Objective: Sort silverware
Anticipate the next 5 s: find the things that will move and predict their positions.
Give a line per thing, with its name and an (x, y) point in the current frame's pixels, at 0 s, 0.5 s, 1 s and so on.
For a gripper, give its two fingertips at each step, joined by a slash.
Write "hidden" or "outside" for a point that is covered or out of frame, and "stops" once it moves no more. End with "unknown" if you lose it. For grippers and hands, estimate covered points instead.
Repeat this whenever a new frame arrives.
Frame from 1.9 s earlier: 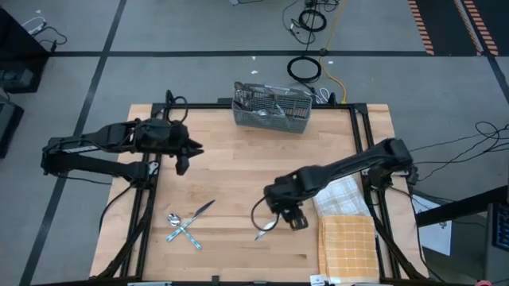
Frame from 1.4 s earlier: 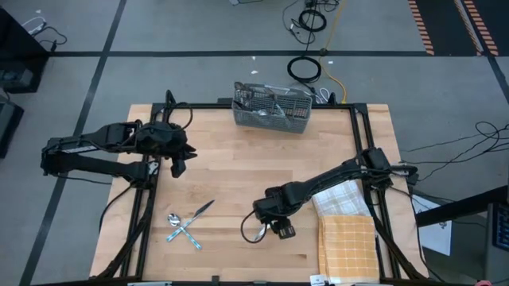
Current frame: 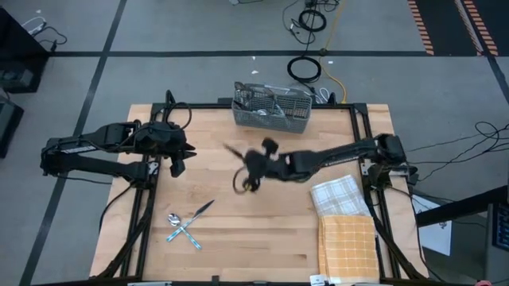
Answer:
knife with blue patterned handle: (244, 159) (243, 122) (241, 84) (244, 86) (248, 97) (250, 102) stops
spoon with blue patterned handle: (184, 230) (184, 230) (184, 230) (184, 230) (184, 230) (184, 230) (184, 230) (184, 230) (186, 229) (189, 227) (203, 198)
robot's left gripper: (194, 149)/(196, 154) (195, 149)/(196, 154) (194, 146)/(196, 151) (192, 146)/(194, 151) (192, 147)/(193, 152) (186, 175)/(188, 179) (187, 219)/(185, 224) (188, 229)/(186, 234) (190, 228)/(188, 233) (190, 229)/(190, 230) (203, 199)/(203, 199)
robot's right gripper: (245, 164)/(245, 164) (239, 100)/(239, 100) (245, 78)/(245, 78) (246, 94)/(246, 94) (248, 102)/(252, 97) (270, 87)/(278, 77) (317, 79)/(326, 68) (329, 82)/(337, 71) (328, 83)/(336, 73) (327, 87)/(336, 77) (329, 101)/(337, 90)

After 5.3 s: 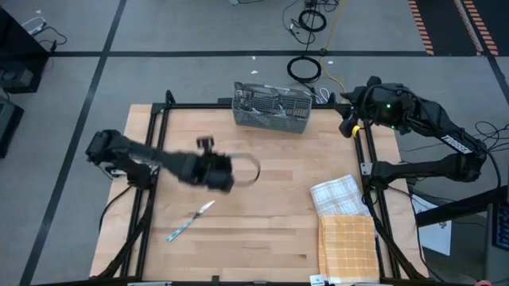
spoon with blue patterned handle: (220, 157) (208, 83) (215, 78) (221, 72) (226, 70) (226, 81) hidden hidden hidden hidden (216, 126)
robot's left gripper: (218, 157)/(219, 158) (210, 82)/(210, 83) (216, 68)/(215, 69) (243, 67)/(242, 67) (232, 67)/(232, 68) (229, 82)/(228, 82) (231, 89)/(230, 89) (232, 93)/(229, 93) (220, 82)/(219, 85) (212, 112)/(214, 114) (213, 126)/(215, 128)
robot's right gripper: (331, 105)/(338, 95) (333, 109)/(340, 99) (333, 110)/(340, 100) (336, 114)/(343, 104) (336, 114)/(343, 104) (334, 111)/(341, 101) (333, 110)/(340, 100) (331, 112)/(338, 102) (325, 114)/(332, 105) (323, 118)/(329, 108) (323, 122)/(328, 112)

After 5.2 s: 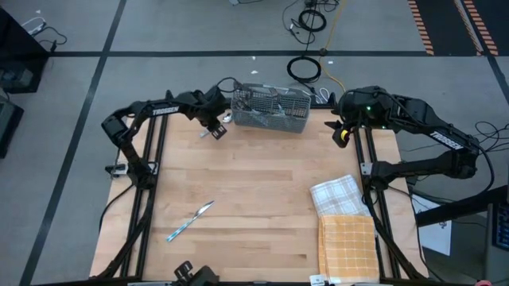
spoon with blue patterned handle: (216, 126) (217, 126) (217, 126) (216, 127) (211, 125) (213, 100) (221, 63) (224, 84) (229, 93) (234, 101) (239, 111)
robot's left gripper: (214, 125)/(215, 127) (213, 126)/(214, 129) (213, 126)/(215, 129) (216, 130)/(216, 130) (208, 129)/(208, 129) (203, 114)/(203, 115) (222, 67)/(223, 67) (226, 85)/(227, 85) (235, 91)/(235, 92) (236, 91)/(238, 93) (237, 93)/(241, 96)

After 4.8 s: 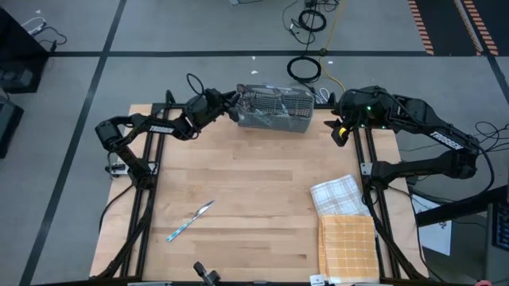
spoon with blue patterned handle: (237, 106) (241, 118) (245, 130) (245, 130) (245, 130) (244, 130) (240, 128) (240, 127) (240, 131) (243, 152) (242, 168)
robot's left gripper: (237, 93)/(241, 96) (234, 101)/(237, 105) (223, 127)/(225, 132) (232, 129)/(233, 134) (237, 127)/(238, 132) (234, 132)/(235, 137) (226, 151)/(227, 152) (219, 103)/(219, 103) (229, 115)/(229, 115) (233, 142)/(233, 142) (240, 156)/(240, 156)
robot's right gripper: (323, 122)/(329, 113) (324, 123)/(330, 114) (322, 120)/(328, 111) (324, 122)/(329, 113) (324, 122)/(329, 113) (324, 123)/(330, 114) (324, 123)/(330, 114) (324, 123)/(330, 115) (324, 124)/(330, 116) (324, 124)/(330, 116) (298, 142)/(303, 134)

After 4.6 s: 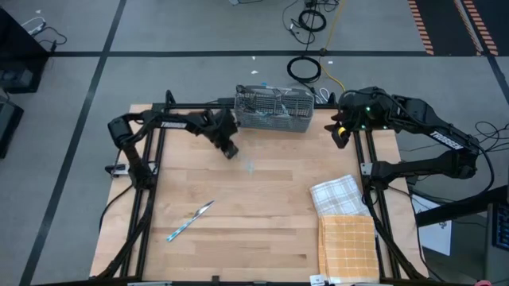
spoon with blue patterned handle: (244, 156) (242, 171) (242, 171) (242, 171) (243, 169) (233, 142) (219, 101) (226, 77) (245, 83) (248, 87) (248, 88)
robot's left gripper: (232, 150)/(232, 150) (236, 152)/(236, 152) (197, 139)/(197, 139) (184, 143)/(184, 143) (183, 141)/(183, 141) (182, 141)/(182, 142) (176, 136)/(176, 136) (167, 131)/(168, 131) (165, 128)/(165, 129) stops
robot's right gripper: (323, 126)/(329, 118) (281, 150)/(285, 142) (237, 175)/(243, 169) (231, 164)/(238, 155) (235, 164)/(242, 158) (233, 165)/(233, 165) (214, 81)/(214, 81) (217, 69)/(217, 69) (248, 80)/(248, 80) (246, 85)/(246, 85) (245, 80)/(245, 80)

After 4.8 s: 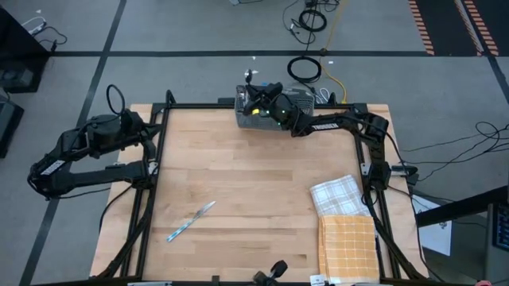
spoon with blue patterned handle: (249, 87) (245, 89) (242, 91) (243, 98) stops
knife with blue patterned handle: (191, 221) (191, 221) (191, 221) (191, 221) (191, 221) (191, 221) (191, 221) (191, 221) (191, 221) (191, 221) (199, 209)
robot's left gripper: (164, 126)/(164, 127) (164, 126)/(164, 127) (164, 126)/(164, 126) (164, 126)/(164, 127) (165, 129)/(165, 130) (170, 158)/(171, 158) (197, 161)/(197, 162) (197, 194)/(197, 194) (189, 217)/(193, 220) (187, 220)/(191, 226) (190, 219)/(190, 220)
robot's right gripper: (248, 84)/(248, 84) (242, 81)/(242, 81) (239, 89)/(240, 89) (236, 91)/(241, 87) (239, 81)/(245, 77) (255, 115)/(260, 107) (268, 132)/(271, 123) (293, 124)/(296, 115) (298, 129)/(301, 118) stops

